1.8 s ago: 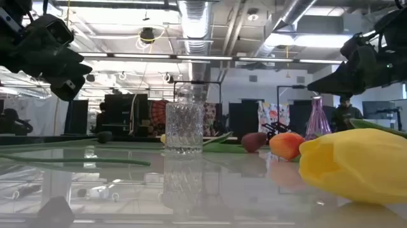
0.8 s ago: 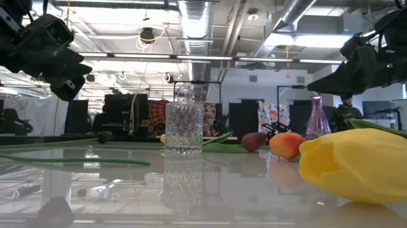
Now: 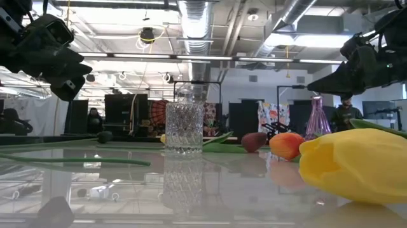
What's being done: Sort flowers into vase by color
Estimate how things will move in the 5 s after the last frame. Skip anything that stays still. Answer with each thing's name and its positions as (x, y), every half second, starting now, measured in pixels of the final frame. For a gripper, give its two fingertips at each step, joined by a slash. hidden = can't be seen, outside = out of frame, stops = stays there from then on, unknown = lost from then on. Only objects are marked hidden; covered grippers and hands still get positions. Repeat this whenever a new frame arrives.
pink glass vase: (317, 125) (317, 125) (317, 125) (317, 125) (317, 125) (317, 125) (317, 125) (317, 125) (319, 125) (328, 125) (337, 125)
robot's left gripper: (88, 71)/(81, 63) (88, 71)/(81, 63) (102, 73)/(99, 66) (109, 69)/(107, 64) (129, 46)/(127, 43) (156, 45)/(156, 45) (156, 50)/(157, 50) (156, 53)/(157, 53) stops
robot's right gripper: (308, 90)/(308, 91) (308, 91)/(308, 91) (308, 90)/(308, 91) (305, 67)/(305, 68) (295, 58)/(295, 59) (304, 88)/(303, 87) (319, 127)/(314, 126) (334, 147)/(317, 145) (331, 154)/(326, 153) (299, 138)/(298, 138) (268, 62)/(268, 62)

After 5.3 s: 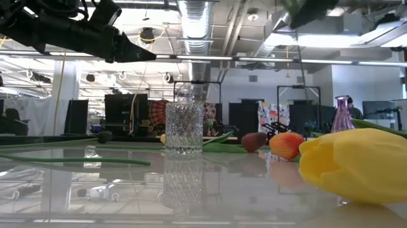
black tulip with leaves: (296, 32) (332, 34) (338, 35) (339, 46) (340, 60) (339, 74) (338, 79) stops
robot's left gripper: (155, 57)/(156, 57) (155, 57)/(156, 57) (155, 57)/(156, 58) (155, 60)/(156, 61) (155, 60)/(156, 61) (155, 60)/(156, 60) (155, 61)/(156, 60) (155, 63)/(155, 63) (155, 63)/(155, 63) (149, 79)/(151, 78) (121, 88)/(125, 87)
robot's right gripper: (294, 28)/(294, 28) (329, 39)/(329, 39) (335, 34)/(336, 34) (337, 42)/(338, 42) (334, 62)/(336, 62) (342, 71)/(352, 72) (339, 57)/(354, 62) (346, 25)/(356, 40) outside/(363, 20) outside/(373, 17) (345, 23)/(329, 46)

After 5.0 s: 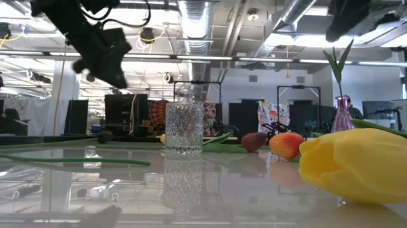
black tulip with bare stem: (56, 144) (56, 144) (56, 144) (70, 136) (94, 124) (158, 65) (180, 25) (189, 16) (202, 15) (204, 21) (277, 21)
robot's left gripper: (121, 88)/(125, 87) (84, 121)/(89, 122) (78, 136)/(85, 139) (86, 145)/(88, 146) (142, 107)/(142, 107) (183, 20)/(183, 20) outside outside outside outside (188, 15)/(184, 0)
robot's right gripper: (345, 23)/(329, 46) (322, 28)/(300, 58) (321, 35)/(301, 66) (345, 27)/(314, 62) (333, 28)/(311, 60) (256, 13)/(256, 37) outside/(227, 8) outside/(198, 13) outside/(199, 8) (201, 9)/(201, 10) outside

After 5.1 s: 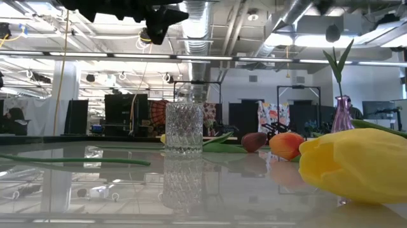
black tulip with bare stem: (295, 20) (318, 24) (321, 27) (326, 42) (331, 52) (336, 55) (342, 68) (344, 72) (344, 83) (340, 86) (338, 86)
robot's left gripper: (188, 15)/(183, 1) (187, 18)/(183, 5) (188, 21)/(185, 8) (189, 20)/(185, 6) (187, 23)/(184, 10) (188, 24)/(185, 10) (188, 25)/(185, 12) (188, 25)/(185, 12) (187, 27)/(184, 15) stops
robot's right gripper: outside outside outside (336, 33)/(336, 33) (332, 50)/(333, 50) (335, 35)/(335, 35) (337, 50)/(337, 50) (338, 53)/(339, 53) (340, 71)/(341, 71) (334, 75)/(338, 75) (342, 68)/(347, 69)

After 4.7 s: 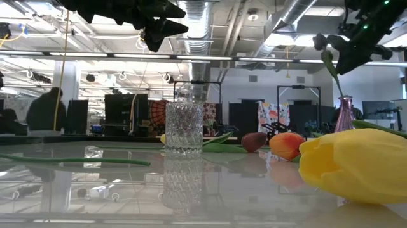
dark red tulip: (193, 146) (193, 146) (193, 146) (193, 146) (193, 146) (193, 146) (193, 146) (193, 146) (198, 111) (203, 59) (194, 30)
robot's left gripper: (187, 28)/(185, 16) (187, 28)/(185, 16) (187, 29)/(185, 18) (183, 30)/(178, 17) (166, 67)/(164, 61) (145, 109)/(143, 107) (152, 140)/(148, 143) (145, 152)/(143, 154) (161, 131)/(161, 131) (191, 52)/(191, 52) outside
robot's right gripper: (335, 73)/(340, 74) (347, 66)/(352, 67) (351, 59)/(357, 67) (361, 48)/(364, 58) (355, 44)/(355, 58) (359, 54)/(353, 70) (372, 70)/(360, 86) (368, 73)/(355, 89) (353, 71)/(343, 86) (279, 48)/(278, 58) outside/(222, 9)

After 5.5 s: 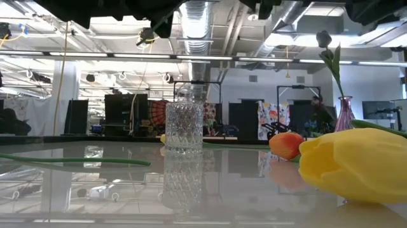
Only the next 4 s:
dark red tulip: (186, 1) (185, 1) (184, 1) hidden (299, 10) (324, 16) (349, 23) (358, 25) (359, 30)
robot's left gripper: outside outside outside (189, 11)/(186, 4) (188, 16)/(184, 8) (188, 20)/(185, 12) (189, 22)/(186, 15) stops
robot's right gripper: outside outside outside outside (316, 21)/(316, 21) (350, 22)/(350, 22) (357, 27)/(357, 27) (356, 22)/(356, 22) (360, 32)/(361, 32)

